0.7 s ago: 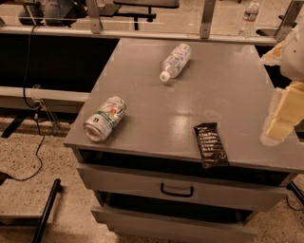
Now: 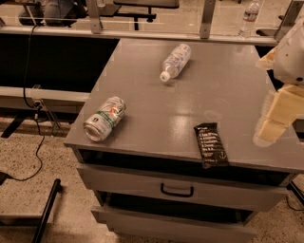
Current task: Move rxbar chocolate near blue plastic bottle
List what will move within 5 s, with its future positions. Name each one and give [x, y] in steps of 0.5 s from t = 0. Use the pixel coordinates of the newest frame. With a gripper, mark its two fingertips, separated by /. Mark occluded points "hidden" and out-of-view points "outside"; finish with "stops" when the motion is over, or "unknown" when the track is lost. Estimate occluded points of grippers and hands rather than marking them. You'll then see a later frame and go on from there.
black rxbar chocolate bar: [211, 145] [211, 145] [211, 145] [211, 145] [211, 145] [211, 145] [211, 143] [210, 142] [210, 140] [211, 131] [216, 114]
robot gripper: [261, 143]/[258, 65] [240, 148]/[246, 73] [220, 154]/[235, 82] [206, 159]/[227, 90] [204, 164]/[227, 98] [199, 168]/[221, 104] [199, 163]/[215, 121] [202, 155]/[212, 135] [202, 152]/[213, 133] [204, 143]/[214, 123] [209, 126]/[219, 106]

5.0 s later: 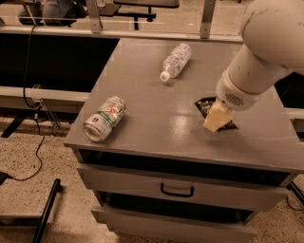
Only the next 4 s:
black rxbar chocolate bar: [216, 114] [212, 89] [207, 81] [201, 80] [197, 80] [195, 80] [193, 82] stops
robot gripper: [209, 126]/[219, 106] [207, 100]/[215, 82] [203, 90]/[209, 74] [198, 89]/[204, 73] [195, 89]/[200, 73] [193, 89]/[198, 73] [192, 96]/[197, 67] [195, 103]/[201, 58] [205, 101]/[216, 50]

